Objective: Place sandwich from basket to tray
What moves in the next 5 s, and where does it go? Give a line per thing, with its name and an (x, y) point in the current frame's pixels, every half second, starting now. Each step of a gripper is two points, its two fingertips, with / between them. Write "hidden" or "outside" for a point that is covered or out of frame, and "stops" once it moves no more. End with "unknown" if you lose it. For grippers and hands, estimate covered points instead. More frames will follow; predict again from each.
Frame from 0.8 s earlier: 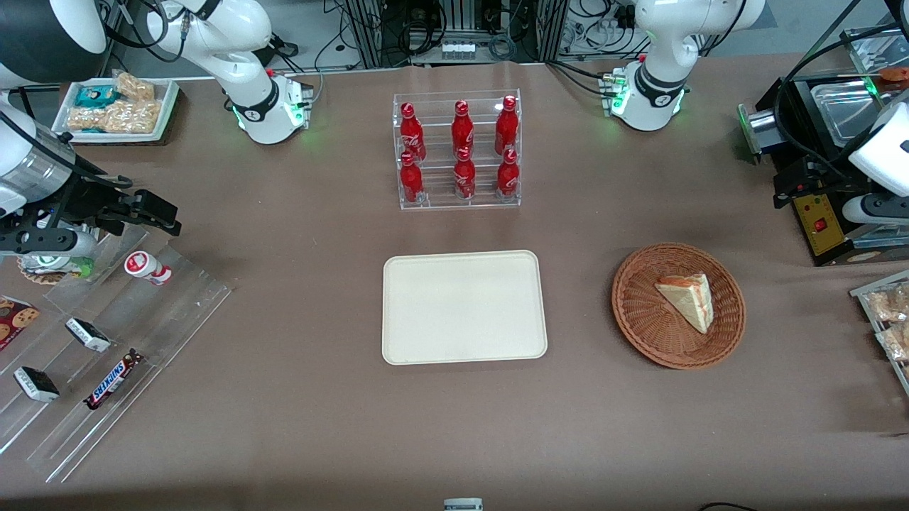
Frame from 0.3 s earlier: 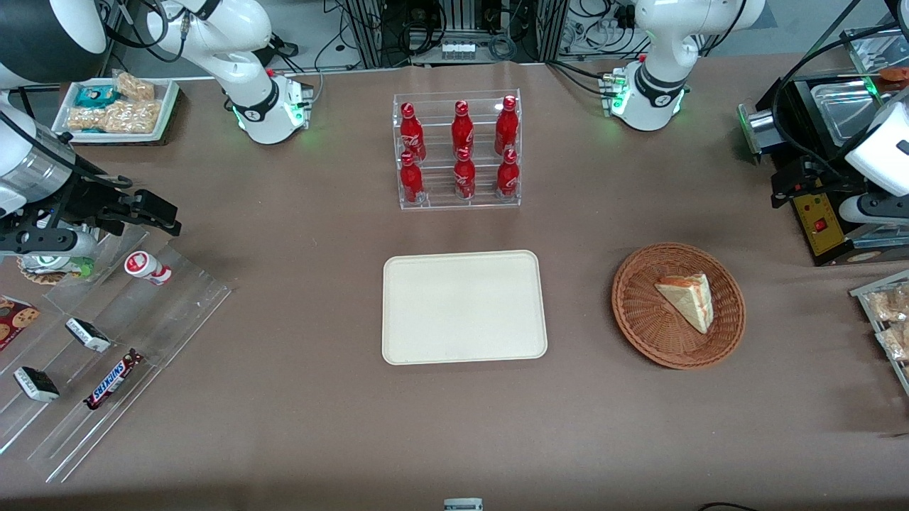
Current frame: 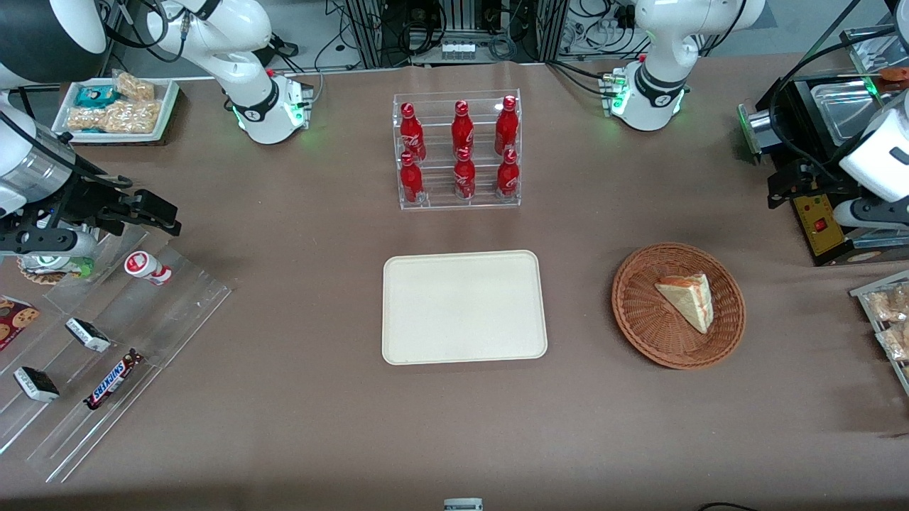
triangular sandwich: (687, 301) (687, 301) (687, 301) (687, 301) (674, 304) (652, 308) (631, 313) (535, 323) (467, 320) (455, 318) (454, 318)
gripper: (773, 203)/(835, 206) (728, 241)/(779, 244) (698, 271)/(740, 265) (683, 295)/(713, 271) (677, 298)/(704, 274) (684, 292)/(693, 285) (641, 296)/(646, 293) (531, 297)/(536, 296) (465, 297)/(471, 297) (451, 297)/(464, 298) (462, 286)/(507, 283)

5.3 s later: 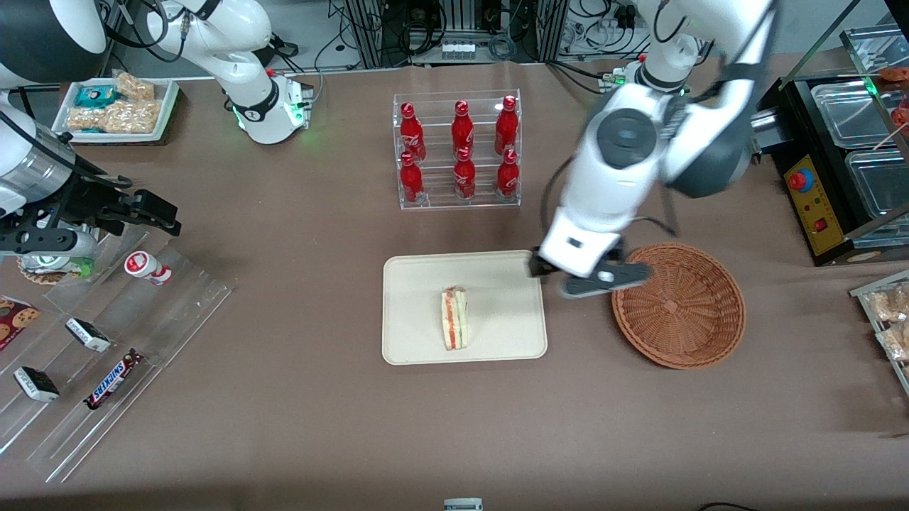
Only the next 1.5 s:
gripper: (543, 280)/(591, 270) (658, 269)/(709, 263) (737, 222)/(795, 224) (772, 201)/(832, 204)

